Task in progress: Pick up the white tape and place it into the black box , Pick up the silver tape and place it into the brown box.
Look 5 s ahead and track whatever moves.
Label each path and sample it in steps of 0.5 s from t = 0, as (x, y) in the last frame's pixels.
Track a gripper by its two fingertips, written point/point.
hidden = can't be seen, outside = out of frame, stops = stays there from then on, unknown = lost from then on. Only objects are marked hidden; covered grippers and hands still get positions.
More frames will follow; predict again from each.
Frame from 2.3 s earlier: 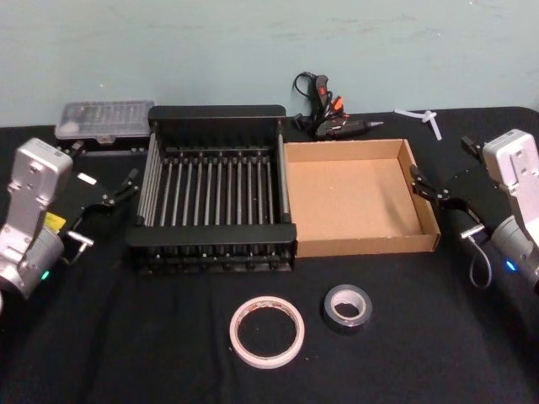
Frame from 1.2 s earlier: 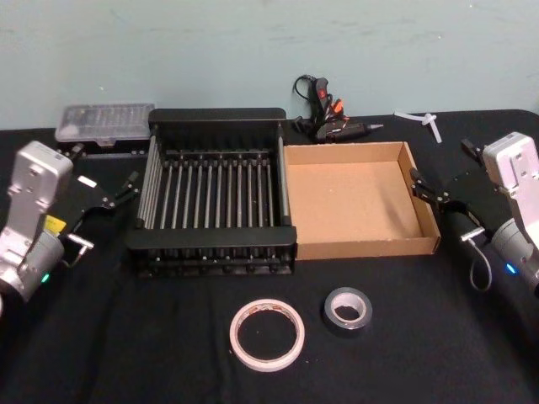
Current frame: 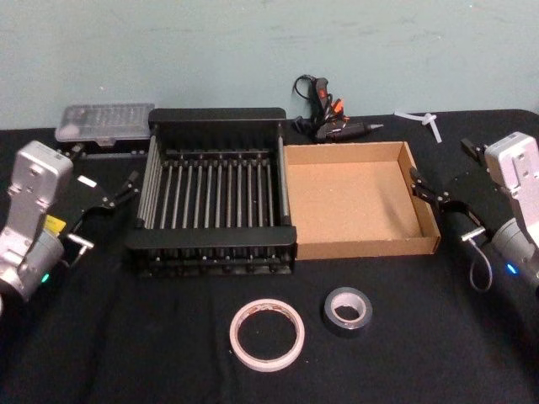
silver tape roll: (347, 310) (347, 310) (347, 310) (347, 310) (347, 310) (347, 310) (347, 310) (347, 310) (349, 308) (355, 305) (354, 297)
robot's right gripper: (414, 162)/(462, 137) (413, 169)/(462, 145) (401, 204)/(448, 181) (378, 255)/(422, 229) (355, 285)/(396, 256) (346, 293)/(385, 263) (344, 296)/(383, 267) (345, 294)/(384, 265) (352, 288)/(375, 271) (363, 282)/(369, 278) (362, 274)/(368, 269)

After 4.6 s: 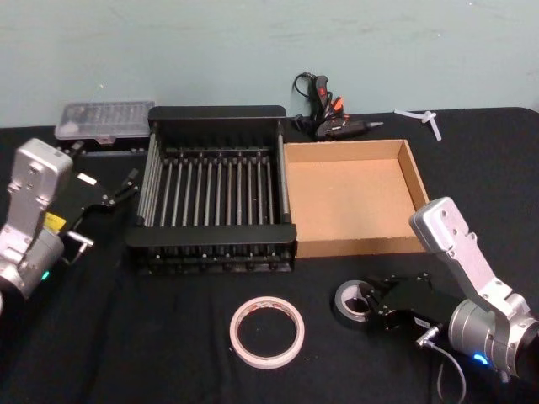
silver tape roll: (356, 305) (354, 295) (355, 231) (360, 177) (351, 168) (347, 180) (347, 186) (349, 188) stops
robot's right gripper: (363, 282)/(369, 278) (361, 266)/(367, 262) (365, 205)/(372, 201) (370, 151)/(377, 147) (358, 142)/(365, 139) (356, 162)/(362, 159) (356, 167)/(362, 164) (348, 169)/(368, 160) (338, 173)/(377, 156) (338, 167)/(379, 149) (336, 172)/(379, 149)

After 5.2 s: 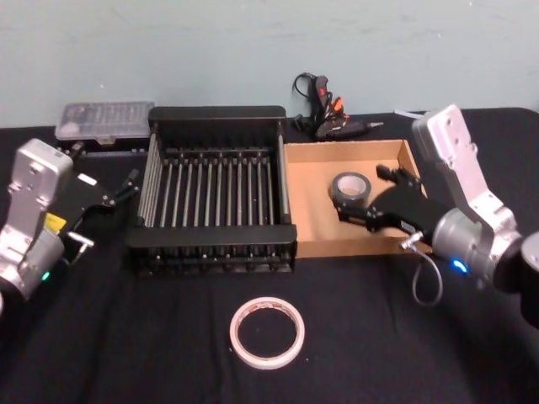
robot's right gripper: (335, 190)/(377, 165) (323, 249)/(362, 218) (296, 291)/(332, 252) (275, 310)/(307, 267) (264, 316)/(294, 275) (262, 314)/(292, 274) (262, 312)/(293, 273) (260, 315)/(290, 275) (261, 317)/(291, 277) (262, 317)/(292, 277) (265, 311)/(287, 282)

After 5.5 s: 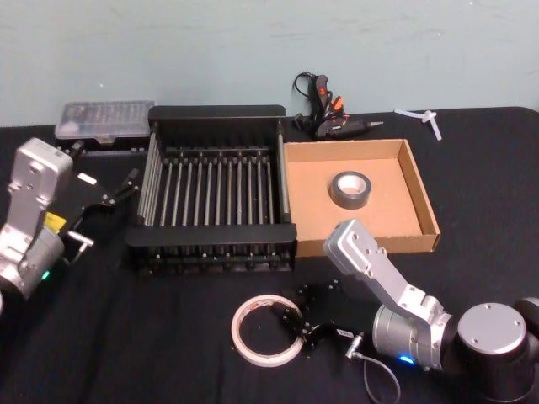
white tape roll: (269, 331) (269, 330) (265, 320) (261, 288) (259, 223) (247, 175) (234, 166) (228, 174) (237, 195) (242, 203) (243, 204)
robot's right gripper: (274, 301)/(282, 291) (277, 299)/(281, 294) (271, 287)/(275, 282) (268, 253)/(272, 248) (272, 180)/(276, 174) (261, 132)/(265, 128) (244, 136)/(248, 132) (243, 144)/(247, 141) (240, 145)/(248, 139) (230, 151)/(255, 131) (225, 156)/(261, 126)

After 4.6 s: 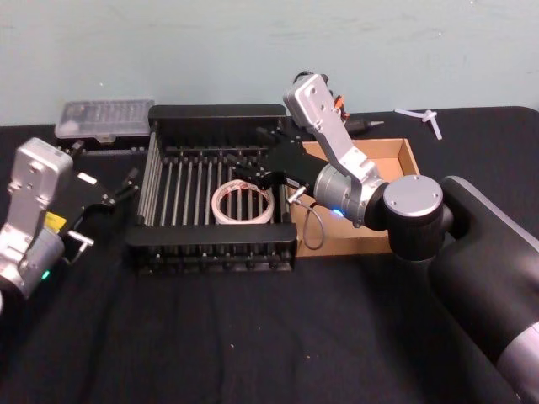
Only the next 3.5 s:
robot's right gripper: (229, 152)/(256, 130) (225, 156)/(261, 126) (235, 142)/(273, 113) (308, 110)/(354, 88) (363, 138)/(411, 122) (367, 163)/(414, 148) stops

